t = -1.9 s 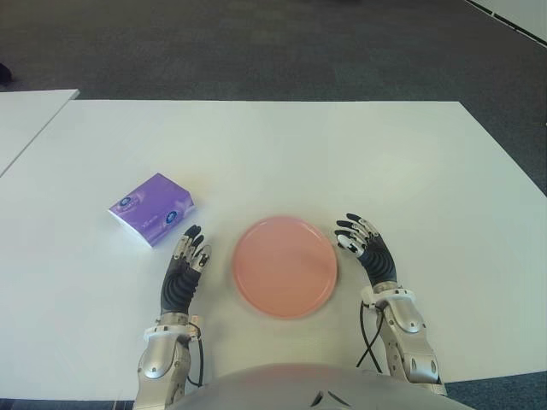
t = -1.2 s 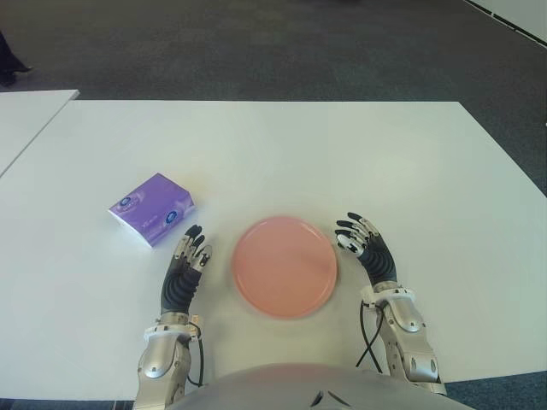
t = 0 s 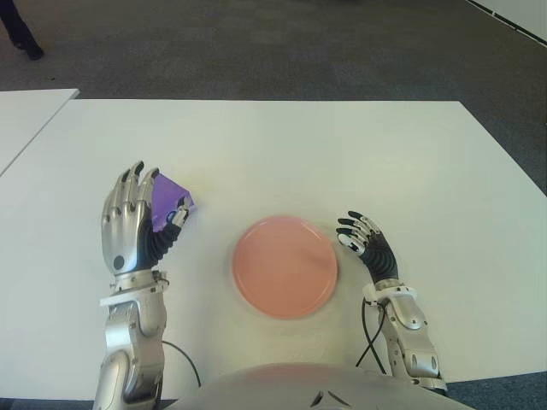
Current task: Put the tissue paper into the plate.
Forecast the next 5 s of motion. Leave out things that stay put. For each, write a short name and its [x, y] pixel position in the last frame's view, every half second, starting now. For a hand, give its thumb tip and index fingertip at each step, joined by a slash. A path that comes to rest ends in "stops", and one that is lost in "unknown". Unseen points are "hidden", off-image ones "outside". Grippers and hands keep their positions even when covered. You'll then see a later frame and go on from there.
left robot hand: [185, 198]/[157, 169] [192, 175]/[164, 146] [200, 171]/[174, 144] [206, 173]/[182, 148] [207, 176]/[183, 152] [206, 178]/[182, 153] [205, 181]/[181, 156] [199, 185]/[175, 161] [194, 192]/[169, 169] [191, 199]/[166, 174] [190, 198]/[165, 172]
right robot hand: [339, 235]/[349, 213] [340, 233]/[350, 211] [343, 233]/[351, 211] [344, 234]/[353, 212] [347, 234]/[355, 211] [348, 232]/[358, 209] [350, 231]/[359, 208] stops

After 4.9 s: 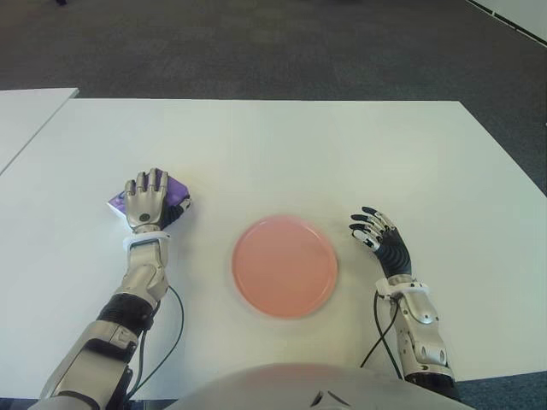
right robot hand: [353, 231]/[362, 208] [354, 232]/[363, 208] [355, 233]/[364, 210] [356, 234]/[365, 211] [358, 234]/[366, 211] [359, 234]/[367, 211] [361, 233]/[368, 210] [362, 232]/[371, 211] [362, 231]/[373, 211] stops

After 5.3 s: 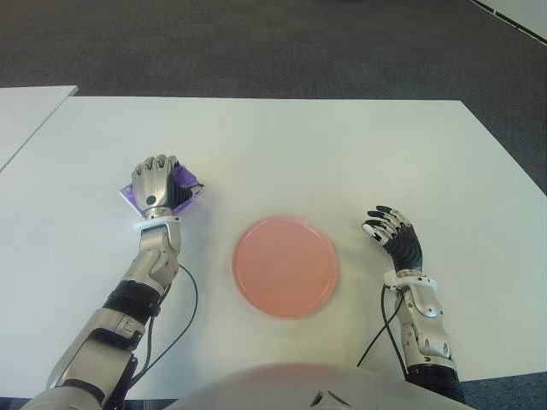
purple tissue pack: [162, 191] [182, 181] [202, 172] [235, 188] [279, 234] [281, 240] [286, 244] [291, 240] [299, 238] [320, 245] [318, 246]
left robot hand: [203, 185]/[178, 163] [224, 181]/[201, 151] [245, 176]/[224, 138] [279, 196]/[260, 152] [323, 244]/[307, 197] [325, 252]/[312, 205] [325, 257]/[313, 212] [324, 255]/[312, 211] [324, 253]/[310, 207] [331, 251]/[305, 190] [331, 251]/[305, 190]
right robot hand: [363, 225]/[376, 208] [363, 224]/[376, 205] [362, 222]/[377, 202] [361, 220]/[377, 200] [358, 221]/[374, 200] [353, 223]/[367, 202] stops

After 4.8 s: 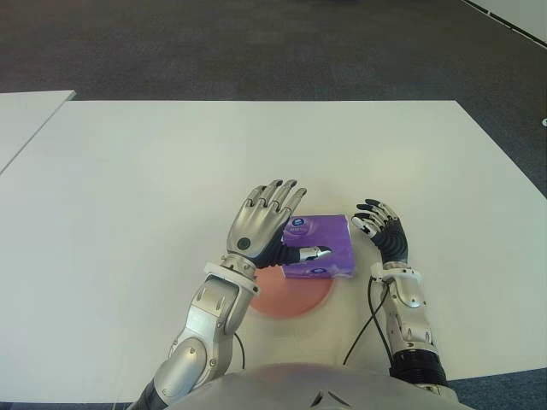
left robot hand: [332, 251]/[305, 190] [330, 251]/[305, 190] [314, 239]/[291, 187] [289, 219]/[268, 182] [264, 199]/[245, 177] [228, 215]/[223, 204] [207, 231]/[213, 226] [209, 233]/[215, 228] [210, 236]/[212, 224] stops
right robot hand: [352, 219]/[366, 200] [352, 218]/[365, 199] [351, 218]/[365, 199] [350, 219]/[365, 200] [350, 220]/[365, 200] [348, 227]/[362, 207] [346, 234]/[358, 212] [348, 236]/[359, 214] [350, 238]/[360, 216] stops

